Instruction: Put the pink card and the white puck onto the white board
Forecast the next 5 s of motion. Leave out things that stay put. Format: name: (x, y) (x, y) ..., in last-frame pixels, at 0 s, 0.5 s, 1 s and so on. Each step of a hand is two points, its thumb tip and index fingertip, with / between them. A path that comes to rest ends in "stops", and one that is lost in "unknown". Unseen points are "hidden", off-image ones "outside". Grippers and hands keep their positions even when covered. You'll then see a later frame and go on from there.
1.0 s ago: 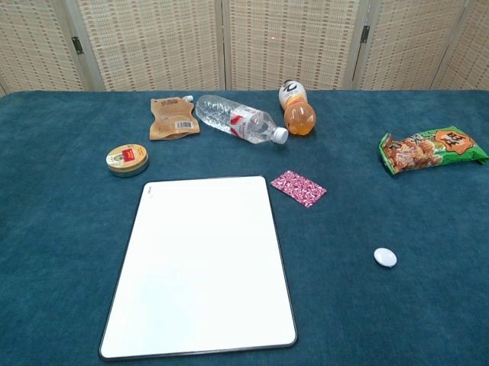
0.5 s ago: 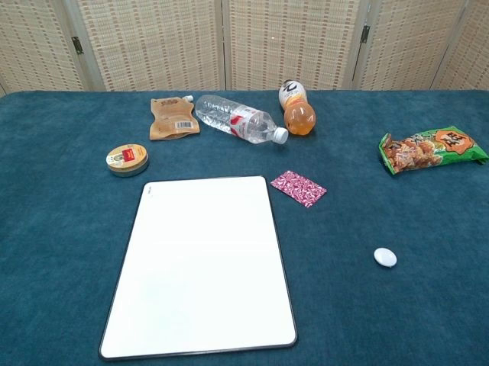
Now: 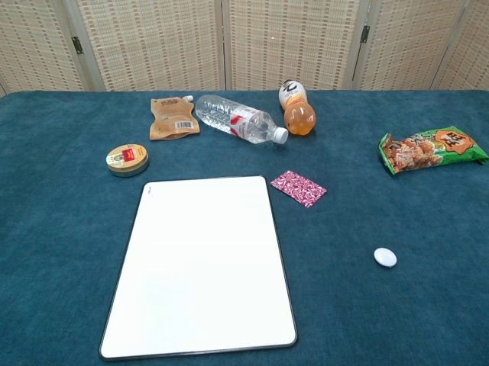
pink patterned card: (299, 188) (299, 188) (299, 188) (299, 188) (299, 188) (299, 188) (299, 188) (301, 187) (296, 188) (246, 211) (221, 230)
silver and black robot hand: outside (416, 162)/(370, 117) (343, 183)/(302, 148) (327, 199)/(287, 165) (319, 203)/(280, 170) (315, 204)/(278, 176) (316, 204)/(280, 177) (316, 203)/(283, 178) (307, 204)/(277, 182) (266, 225)/(224, 197) (285, 227)/(228, 182)

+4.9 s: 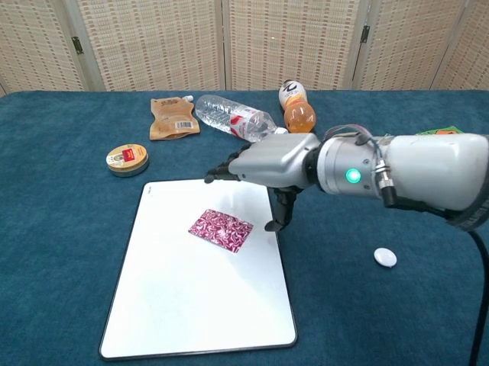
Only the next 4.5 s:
white round puck: (385, 257) (385, 257) (385, 257) (385, 257) (385, 257) (385, 257) (385, 259) (327, 224) (251, 221) (222, 227)
silver and black robot hand: (267, 227)/(207, 181) (361, 224)/(311, 187) (399, 260)/(358, 230) (403, 269)/(369, 244) (402, 270)/(373, 249) (397, 267)/(374, 251) (395, 268)/(375, 252) (337, 233)/(318, 217) (260, 229)/(241, 213) (235, 232)/(209, 213)

